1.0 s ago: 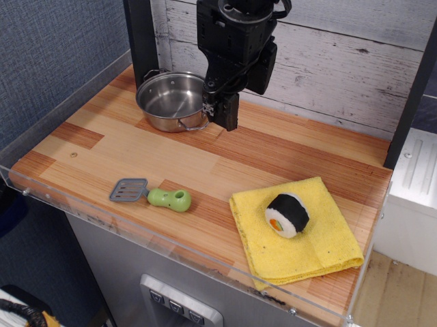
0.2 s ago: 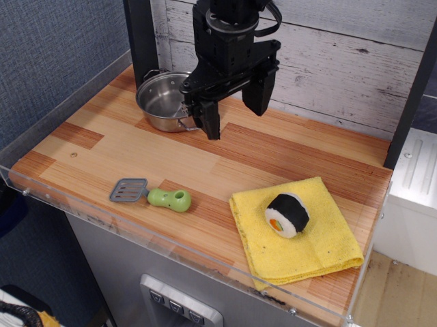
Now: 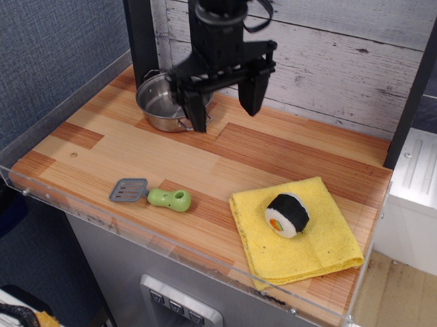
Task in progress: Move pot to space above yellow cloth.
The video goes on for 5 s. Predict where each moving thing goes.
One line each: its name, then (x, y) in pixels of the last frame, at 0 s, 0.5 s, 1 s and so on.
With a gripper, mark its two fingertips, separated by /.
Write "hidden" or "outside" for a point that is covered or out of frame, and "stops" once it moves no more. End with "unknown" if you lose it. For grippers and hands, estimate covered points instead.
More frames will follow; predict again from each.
steel pot: (175, 101) (175, 101) (175, 101) (175, 101) (175, 101) (179, 109) (181, 113) (213, 104) (245, 94) (277, 114) (287, 136)
black robot gripper: (201, 132)/(252, 115) (168, 103)/(220, 100) (160, 97)/(209, 97) (183, 106)/(228, 106) (203, 109)/(236, 110) (210, 114)/(225, 117) (211, 111)/(223, 114) (245, 102)/(258, 105) (280, 93)/(293, 96) (311, 116)/(325, 121) (320, 142)/(334, 149)

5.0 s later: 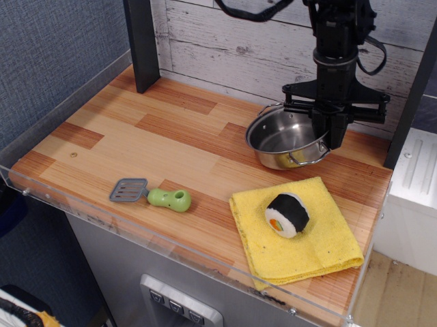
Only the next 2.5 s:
black robot gripper: (320, 142)/(334, 149) (324, 144)/(340, 151) (313, 146)/(344, 152) (302, 149)/(349, 154) (295, 118)/(350, 123) (288, 95)/(347, 99)

